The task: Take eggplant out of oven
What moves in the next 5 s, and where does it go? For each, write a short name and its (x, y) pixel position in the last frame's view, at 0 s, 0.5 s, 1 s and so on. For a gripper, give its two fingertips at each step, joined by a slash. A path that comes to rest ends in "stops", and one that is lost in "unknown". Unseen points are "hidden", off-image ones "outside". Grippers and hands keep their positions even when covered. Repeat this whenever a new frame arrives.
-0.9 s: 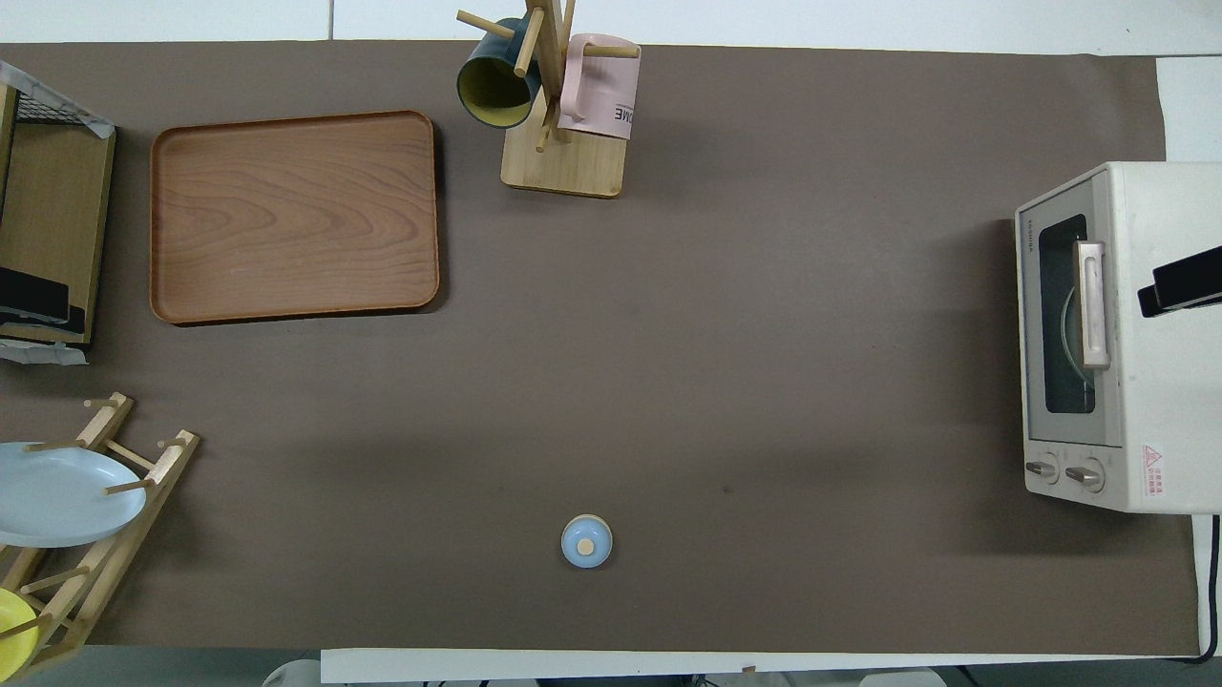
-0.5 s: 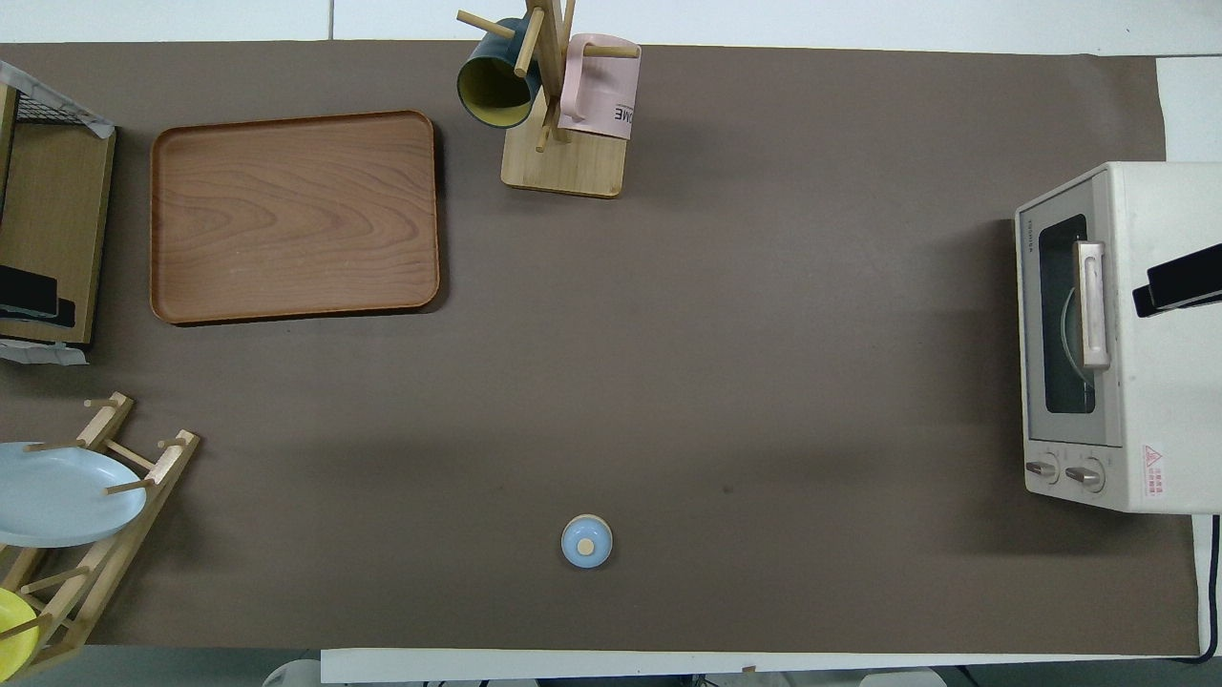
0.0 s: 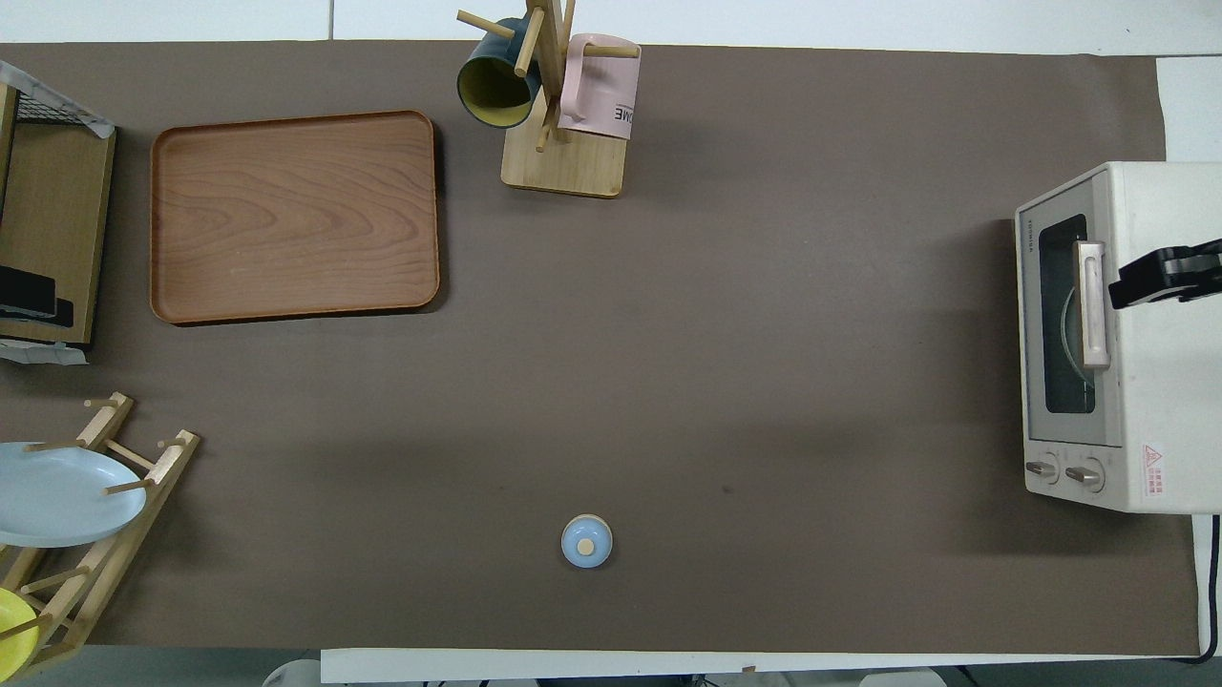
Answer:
oven door: (1069, 311) (1069, 311) (1069, 311) (1062, 311) (992, 316) (970, 321) stops
green plate: (1132, 330) (1132, 330) (1132, 330) hidden hidden (1082, 332) (1070, 332) hidden hidden hidden (747, 371)
purple eggplant: hidden hidden hidden hidden hidden hidden (1094, 334) hidden hidden hidden (774, 362)
robot's left gripper: (58, 313)/outside (58, 313)/outside (58, 313)/outside (58, 313)/outside (58, 313)/outside (58, 313)/outside (58, 313)/outside (58, 313)/outside (69, 313)/outside (63, 326)/outside (34, 340)/outside
robot's right gripper: (1178, 289)/(1116, 296) (1076, 311)/(1075, 312) (1088, 315)/(1087, 315) (1082, 316)/(1081, 316) (933, 312)/(932, 312) (889, 316)/(889, 316) (876, 311)/(845, 317) (999, 322)/(949, 327) (1000, 327)/(961, 336) (939, 326)/(936, 327) (672, 383)/(670, 383)

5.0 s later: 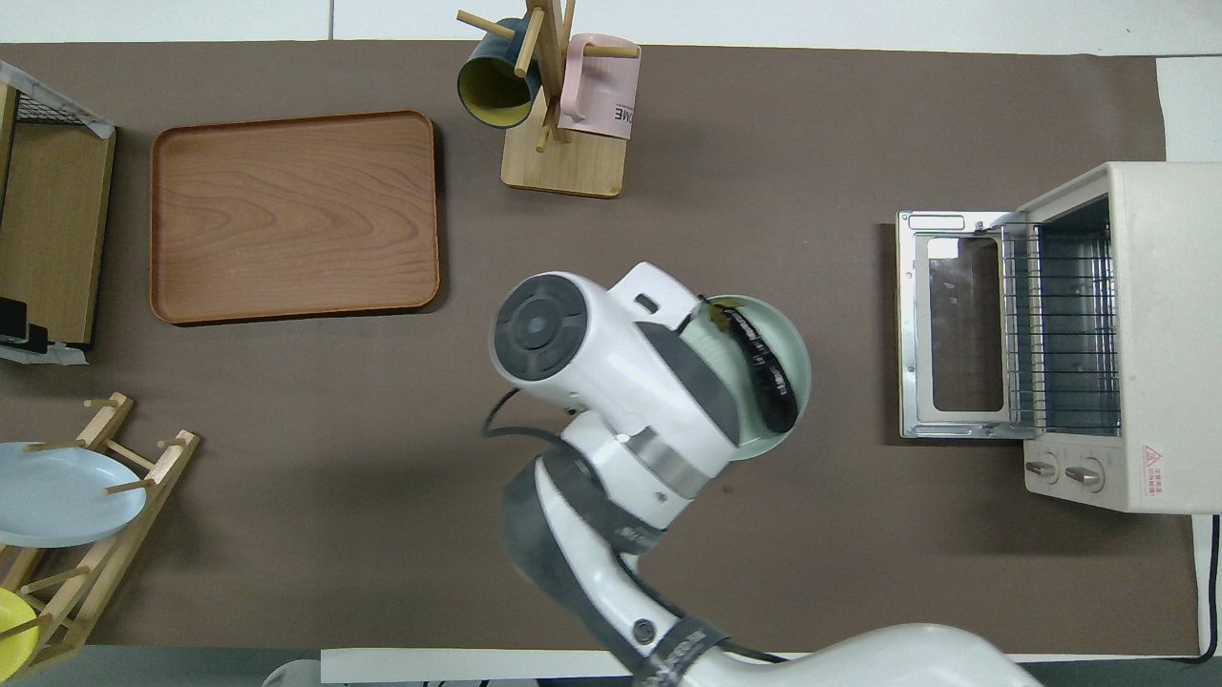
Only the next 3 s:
oven door: (962, 324) (962, 324) (962, 324) (962, 324) (962, 324) (964, 323) (1037, 313)
green plate: (733, 376) (633, 405) (615, 410) (615, 410) (615, 410) (613, 407) (610, 402)
purple eggplant: (760, 366) (658, 395) (640, 401) (640, 401) (640, 401) (632, 396) (438, 293)
robot's left gripper: (32, 340)/outside (32, 380)/outside (254, 400)/(163, 428) (572, 378)/(509, 413) (651, 387)/(595, 419) (640, 396)/(616, 410) (471, 289)/(446, 301)
robot's right gripper: (663, 386)/(661, 386) (540, 418)/(532, 418) (659, 329)/(638, 330) (857, 324)/(856, 325) (888, 336)/(887, 336) (896, 333)/(895, 333) (1030, 307)/(1024, 310)

